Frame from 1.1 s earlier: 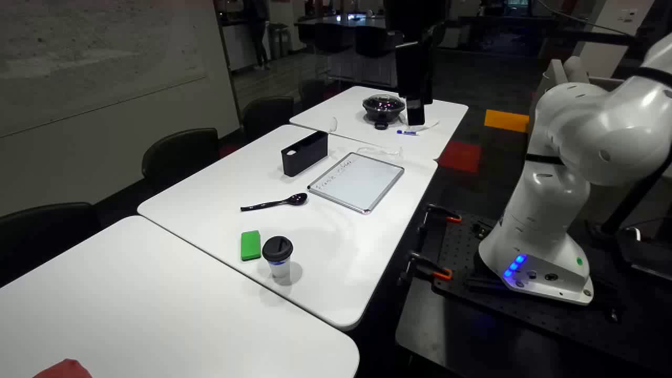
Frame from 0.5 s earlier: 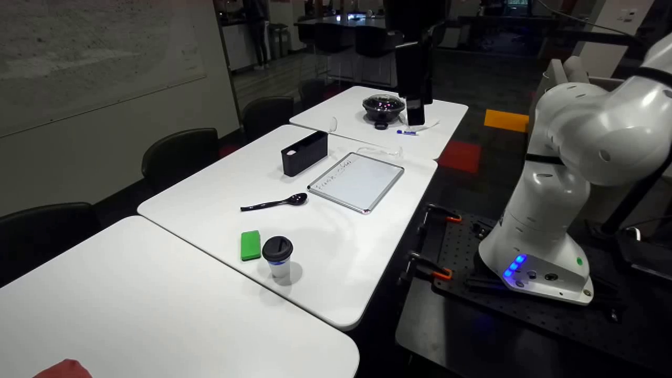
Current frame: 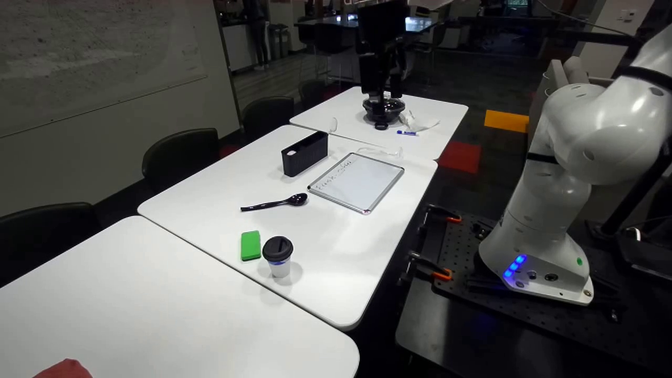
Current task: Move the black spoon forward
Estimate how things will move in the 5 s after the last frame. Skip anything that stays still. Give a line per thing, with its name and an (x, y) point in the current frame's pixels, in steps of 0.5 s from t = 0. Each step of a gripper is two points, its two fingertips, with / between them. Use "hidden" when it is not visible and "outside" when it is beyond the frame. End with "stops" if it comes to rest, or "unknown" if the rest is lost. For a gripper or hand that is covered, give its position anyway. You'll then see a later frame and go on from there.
gripper: (393, 98)/(377, 114) (373, 105)/(356, 119) (363, 107)/(351, 122) (337, 127)/(337, 142) (308, 133)/(312, 148) (300, 146)/(302, 160) (284, 166)/(288, 180) (283, 175)/(286, 189) (284, 182)/(288, 197) (281, 186)/(285, 201) (279, 195)/(282, 204)

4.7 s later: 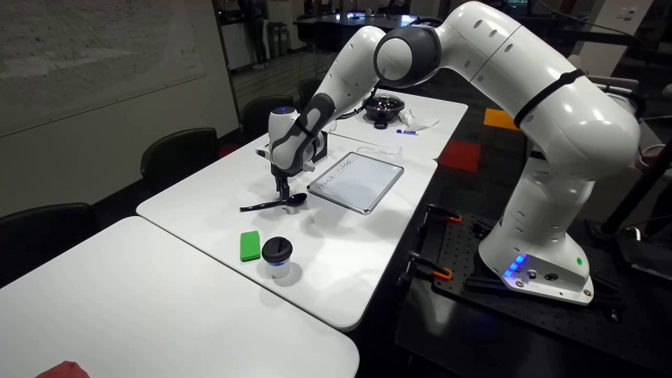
black spoon: (278, 203) (276, 201) (272, 193) (273, 162) (282, 143) (292, 150) (321, 165) (327, 173) (329, 194) (337, 217) (346, 227)
gripper: (279, 190)/(284, 203) (279, 198)/(280, 202) (273, 192)/(274, 194) (267, 159)/(269, 161) (286, 139)/(290, 140) (293, 146)/(296, 147) (319, 161)/(323, 161) (328, 170)/(332, 169) (322, 189)/(325, 188) (333, 214)/(337, 212) (342, 222)/(345, 220)

